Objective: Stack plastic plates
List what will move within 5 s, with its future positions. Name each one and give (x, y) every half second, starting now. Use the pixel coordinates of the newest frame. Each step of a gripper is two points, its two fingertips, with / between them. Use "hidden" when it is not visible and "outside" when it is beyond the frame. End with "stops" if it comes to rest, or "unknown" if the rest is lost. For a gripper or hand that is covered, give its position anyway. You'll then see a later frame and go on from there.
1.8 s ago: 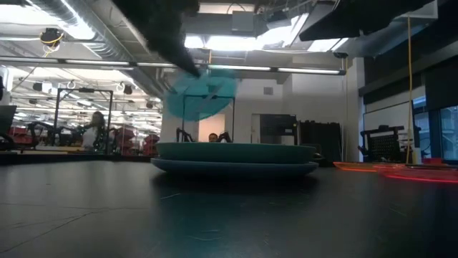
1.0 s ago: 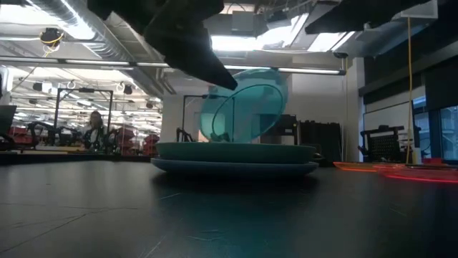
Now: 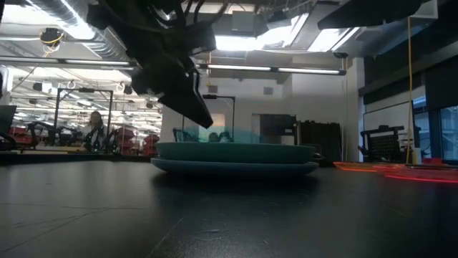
translucent orange plate: (367, 167) (367, 167) (367, 167) (367, 167) (367, 167) (367, 167) (365, 167) (344, 161) (295, 136) (247, 118) hidden
left gripper: (208, 128)/(203, 120) (191, 97)/(170, 104) (174, 66)/(137, 88) (169, 61)/(128, 87) (168, 64)/(126, 88) (167, 67)/(125, 89) (167, 67)/(125, 91) (166, 67)/(124, 92) (164, 75)/(120, 97) (162, 83)/(117, 103) (161, 83)/(116, 103)
right gripper: (318, 25)/(321, 28) (325, 71)/(325, 71) (333, 117)/(330, 115) (343, 147)/(334, 138) (349, 163)/(339, 149) (351, 168)/(346, 158) (351, 172)/(349, 164) (337, 165)/(336, 158) (296, 129)/(295, 125) (253, 103)/(252, 100) (270, 90)/(268, 85)

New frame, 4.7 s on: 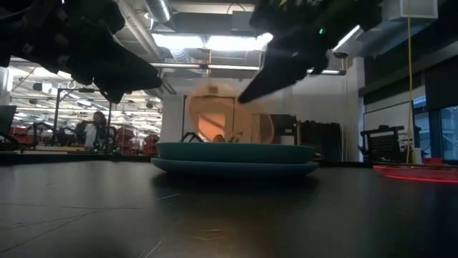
translucent pink plate: (424, 173) (424, 173) (424, 173) (402, 163) (347, 136) (293, 110) (260, 94) hidden hidden hidden hidden
left gripper: (162, 83)/(117, 103) (160, 83)/(116, 103) (161, 83)/(116, 104) (162, 83)/(117, 104) (161, 83)/(116, 104) (161, 83)/(116, 105) (162, 82)/(117, 103) (165, 78)/(120, 100) (168, 74)/(123, 97) (173, 61)/(127, 82) (154, 68)/(112, 78)
right gripper: (240, 102)/(239, 99) (290, 81)/(288, 76) (384, 124)/(381, 118) (434, 164)/(431, 157) (375, 136)/(372, 130) (315, 108)/(312, 103) (278, 83)/(276, 80) (274, 64)/(275, 63) (270, 45)/(274, 47) (295, 32)/(312, 41) (327, 47)/(345, 61)

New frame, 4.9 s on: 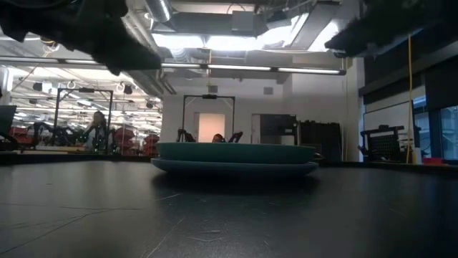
left gripper: (161, 64)/(117, 75) (128, 84)/(92, 90) (114, 70)/(87, 96) (112, 52)/(87, 85) (116, 57)/(87, 85) stops
right gripper: (325, 45)/(339, 57) (336, 56)/(367, 80) (357, 57)/(379, 86) (364, 56)/(382, 95) (367, 59)/(384, 97) stops

